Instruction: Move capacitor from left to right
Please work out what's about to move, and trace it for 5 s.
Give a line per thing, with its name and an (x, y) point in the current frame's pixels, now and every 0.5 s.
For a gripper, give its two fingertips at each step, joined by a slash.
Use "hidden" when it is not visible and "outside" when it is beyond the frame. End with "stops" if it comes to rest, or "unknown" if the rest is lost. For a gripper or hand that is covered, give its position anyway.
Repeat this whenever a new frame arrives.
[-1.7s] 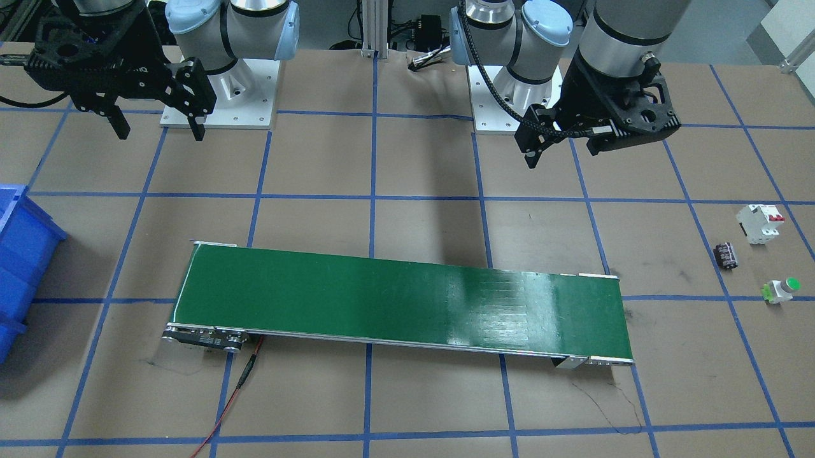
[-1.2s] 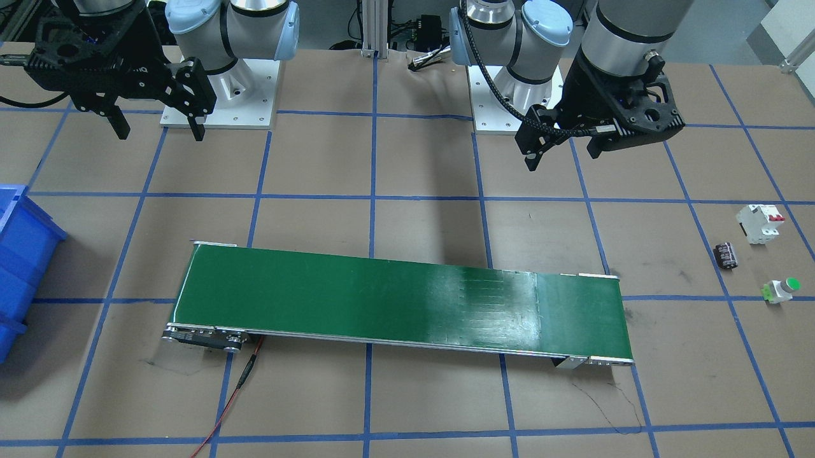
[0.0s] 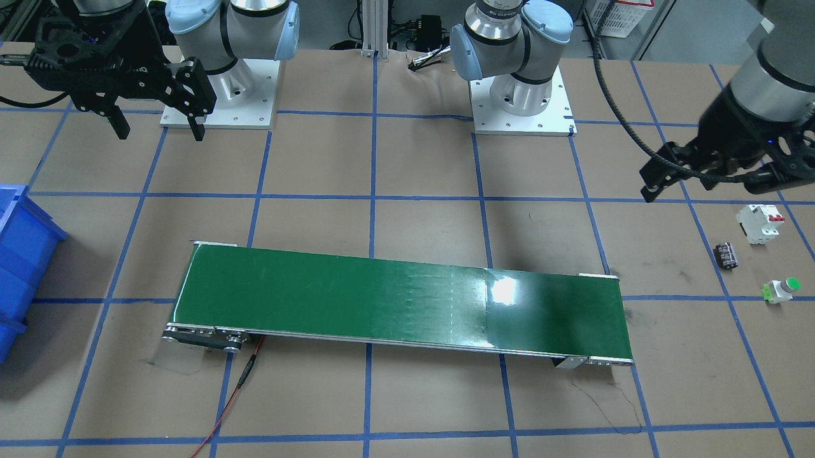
robot's left gripper: (703, 187)/(648, 198) (748, 208)/(691, 213) (788, 227)/(731, 228) (800, 252)/(745, 245) (773, 261)/(728, 248) (755, 266)/(714, 253) (755, 261)/(716, 251) (755, 258)/(718, 254) (744, 257)/(717, 255) (731, 254)/(715, 253) (741, 247)/(727, 246)

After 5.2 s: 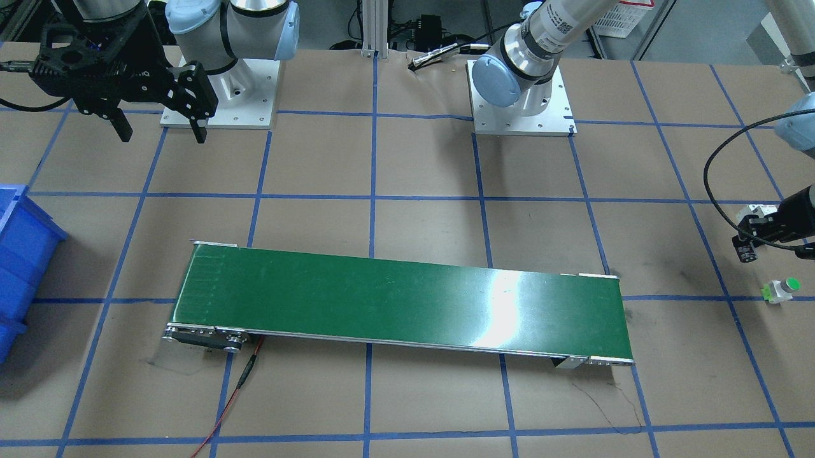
small dark cylindrical capacitor: (744, 248) (709, 275) (672, 292) (632, 299) (593, 306) (570, 308) (552, 308) (532, 307) (511, 305) (488, 303) (465, 301)
robot's left gripper: (747, 246)/(733, 244) (730, 269)/(714, 268) (667, 286)/(651, 287) (612, 294)/(595, 295) (592, 301)/(575, 300) (586, 303)/(570, 301) (595, 312)/(552, 310) (584, 264)/(534, 265) (590, 181)/(534, 181) (602, 165)/(544, 165) (620, 167)/(559, 170)
robot's right gripper: (201, 139)/(132, 137) (201, 138)/(132, 136) (201, 137)/(133, 135) (196, 145)/(127, 143) (198, 178)/(130, 176) (205, 255)/(140, 255) (229, 297)/(172, 299) (248, 290)/(201, 295) (245, 289)/(198, 293) (244, 287)/(198, 291) (247, 277)/(202, 281)

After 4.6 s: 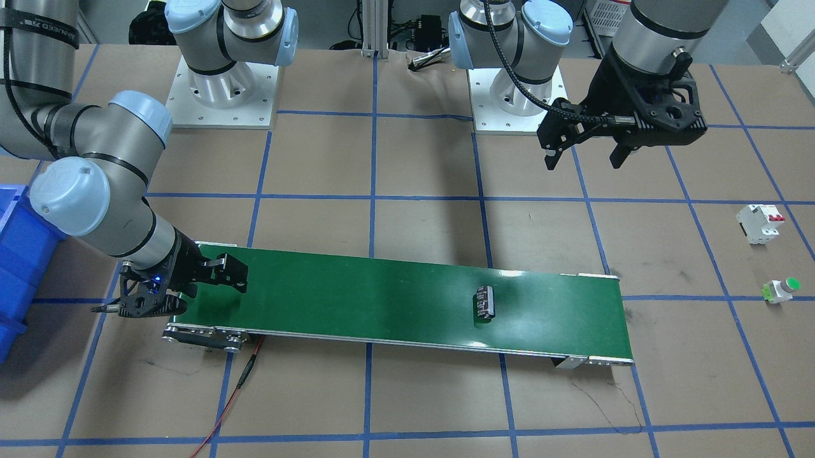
small dark cylindrical capacitor: (484, 303) (461, 301) (438, 299) (415, 296) (392, 294) (369, 292) (346, 290) (323, 289) (300, 287) (276, 286) (251, 284)

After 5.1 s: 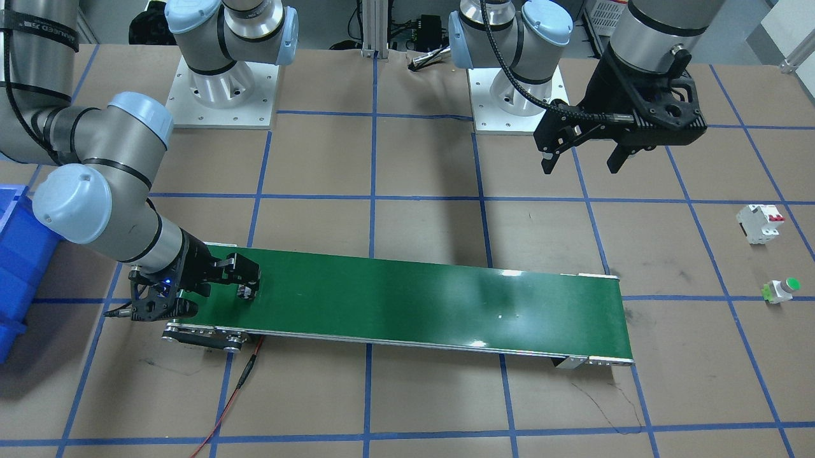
small dark cylindrical capacitor: (246, 284) (227, 281) (198, 280) hidden hidden hidden hidden hidden hidden hidden hidden
robot's right gripper: (257, 284)/(211, 289) (239, 283)/(203, 286) (217, 284)/(200, 286) (125, 286)/(102, 289) outside outside outside outside (29, 176)/outside (200, 161)/(129, 170) (264, 153)/(197, 159)

